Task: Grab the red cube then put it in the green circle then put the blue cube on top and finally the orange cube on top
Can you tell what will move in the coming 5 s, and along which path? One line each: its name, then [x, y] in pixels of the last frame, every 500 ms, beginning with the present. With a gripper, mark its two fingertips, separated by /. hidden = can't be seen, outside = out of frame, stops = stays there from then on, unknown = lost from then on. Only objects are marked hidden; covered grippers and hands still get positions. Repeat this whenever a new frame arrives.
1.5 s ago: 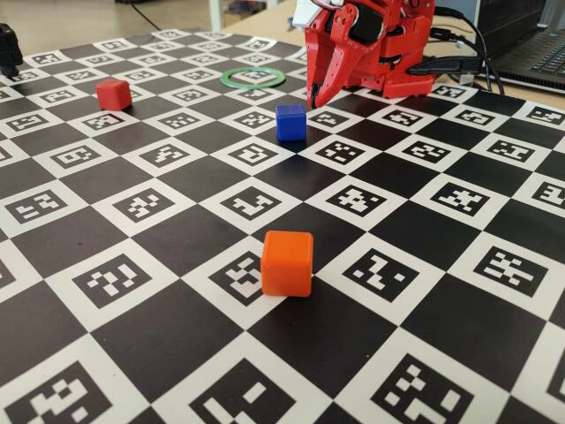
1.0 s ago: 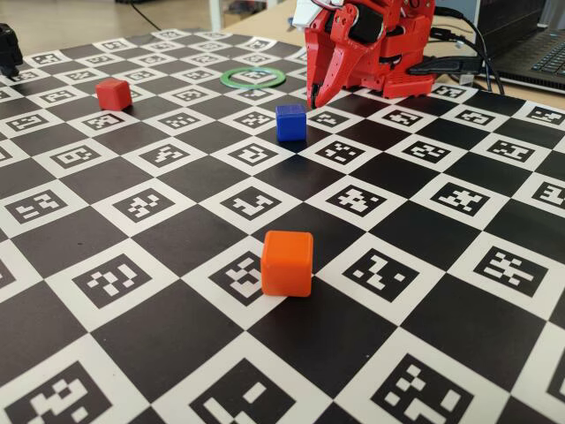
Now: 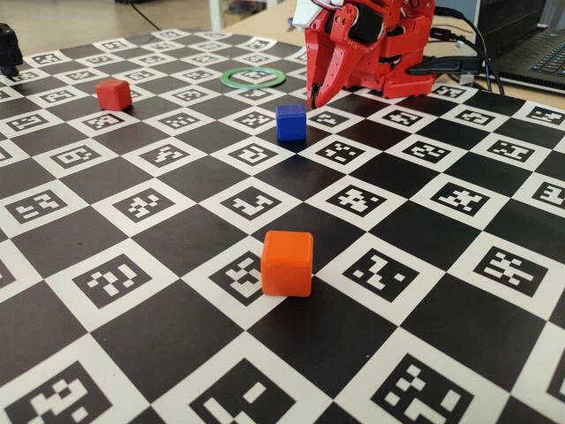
red robot gripper: [318, 106]/[312, 109] [318, 106]/[312, 109] [319, 106]/[312, 109] [311, 94]/[306, 96] [300, 47]/[297, 46] outside outside [108, 48]/[143, 38] [98, 86]/[131, 72] [87, 95]/[120, 81] [91, 101]/[121, 86]

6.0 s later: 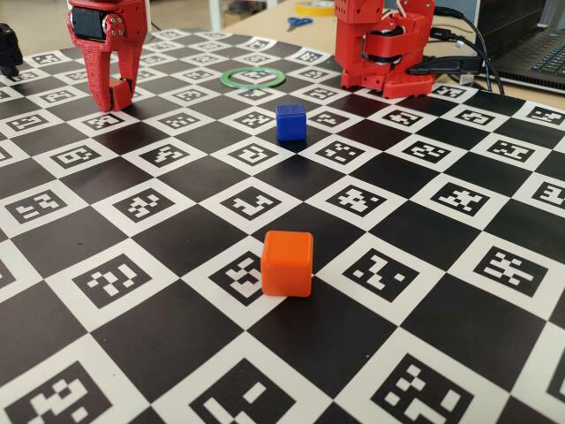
red cube: [115, 95] [139, 72] [186, 2] [233, 11] [257, 28] [255, 46] [256, 59] [257, 63] [256, 65] stops
red robot gripper: [106, 112]/[128, 97] [127, 88]/[150, 76] [172, 14]/[199, 6] [221, 24]/[245, 14] [247, 41]/[267, 32] [246, 59]/[266, 50] [248, 73]/[267, 63] [248, 76]/[267, 67] [248, 78]/[267, 68] [247, 79]/[267, 69] [238, 81]/[267, 69]

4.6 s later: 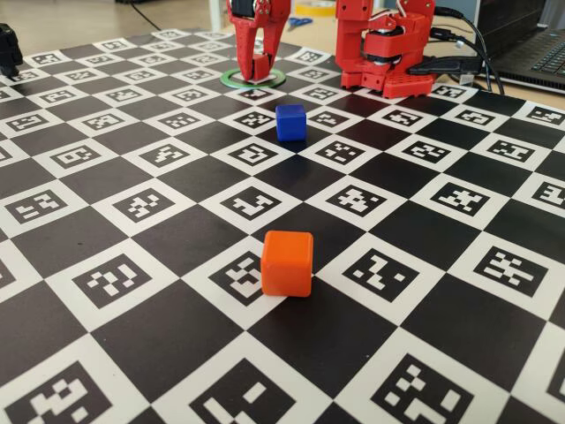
red robot gripper: [247, 79]/[267, 70] [237, 81]/[267, 69] [230, 64]/[265, 56] [226, 34]/[264, 32] [222, 2]/[262, 9] outside outside outside [252, 86]/[319, 89] [253, 115]/[317, 117] [252, 128]/[314, 129]

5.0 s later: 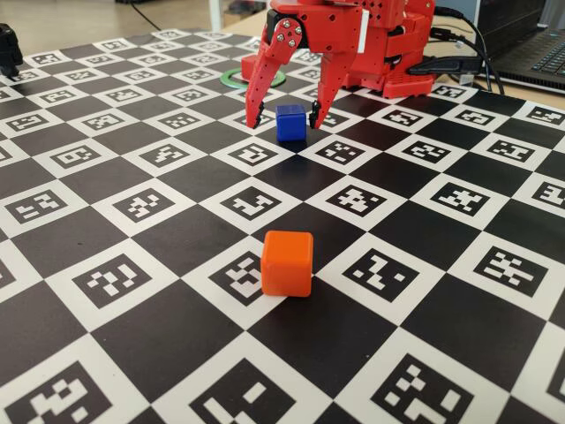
blue cube: [290, 123] [290, 123] [292, 123] [289, 102] [275, 44] [238, 1] [232, 0] [238, 10] [247, 29] [253, 37] [258, 44]
red robot gripper: [252, 128]/[314, 129] [256, 133]/[312, 131] [271, 133]/[311, 130] [267, 115]/[306, 111] [254, 57]/[292, 53] [220, 7]/[255, 1] outside [224, 18]/[252, 10] [235, 39]/[259, 29] [241, 48]/[264, 37] [246, 53]/[268, 43]

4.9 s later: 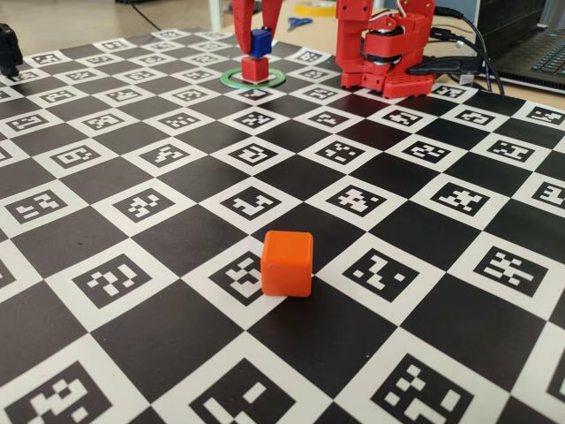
red robot gripper: [246, 53]/[268, 42] [245, 54]/[267, 43] [245, 56]/[267, 44] [237, 56]/[267, 44] [229, 24]/[263, 18] outside outside [315, 42]/[365, 42] [350, 96]/[404, 90] [338, 156]/[409, 152] [280, 195]/[373, 201]

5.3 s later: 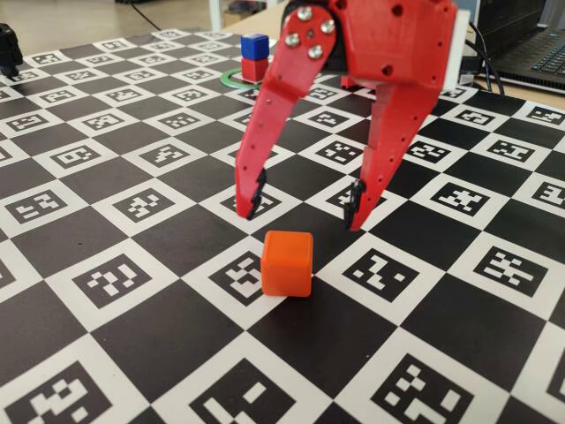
orange cube: [287, 263] [287, 263] [284, 263] [286, 262] [289, 257] [286, 216] [273, 136] [245, 51] [232, 0] [233, 0] [226, 0]
red robot gripper: [245, 218]/[352, 230] [240, 256]/[342, 268] [218, 259]/[318, 272] [252, 272]/[319, 278] [256, 267]/[322, 272] [251, 228]/[317, 231] [236, 148]/[301, 148] [219, 55]/[270, 56] [208, 0]/[251, 0] outside [212, 0]/[241, 0]

